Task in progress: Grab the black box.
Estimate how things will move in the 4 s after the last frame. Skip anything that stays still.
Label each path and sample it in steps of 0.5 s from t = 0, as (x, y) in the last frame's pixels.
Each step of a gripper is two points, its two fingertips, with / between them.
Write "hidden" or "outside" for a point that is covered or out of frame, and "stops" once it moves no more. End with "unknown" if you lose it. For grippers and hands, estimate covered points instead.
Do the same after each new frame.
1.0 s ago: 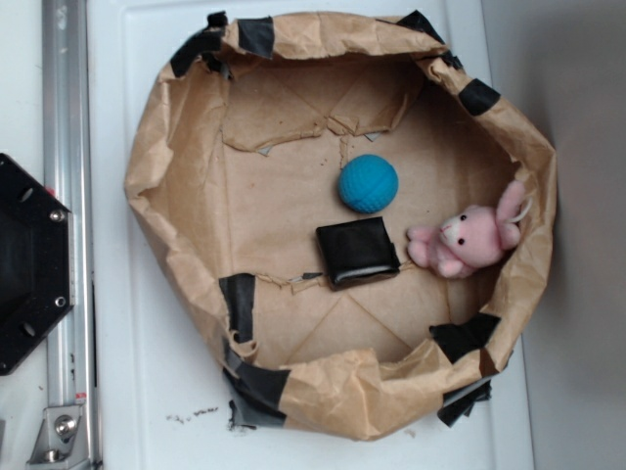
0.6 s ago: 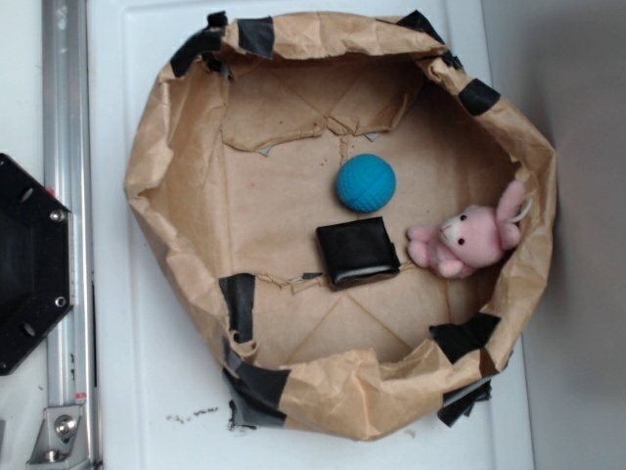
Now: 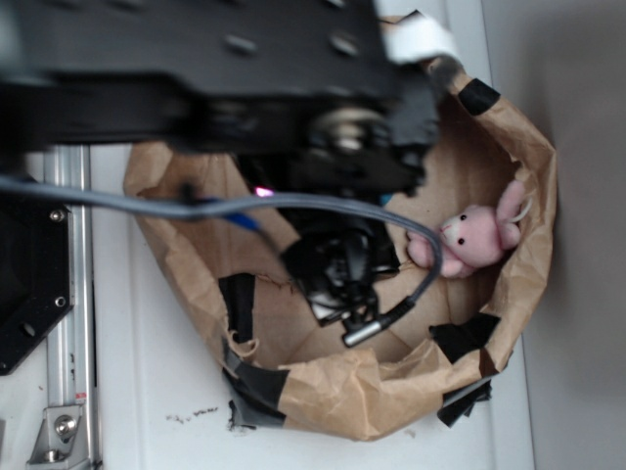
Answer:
black box: (357, 253) (360, 255) (373, 267) (338, 277) (292, 291) (294, 292) (292, 299) hidden (282, 225)
blue ball: (368, 183) hidden (385, 236) hidden hidden (394, 203) (377, 198) (372, 199) (370, 202)
robot's right gripper: (241, 149)/(285, 247) (325, 158)/(361, 235) (376, 182)/(402, 255) (362, 219)/(382, 294) (327, 221)/(348, 300) (321, 216)/(341, 295) (301, 265)/(312, 343) (292, 284)/(299, 338) (297, 159)/(311, 220)

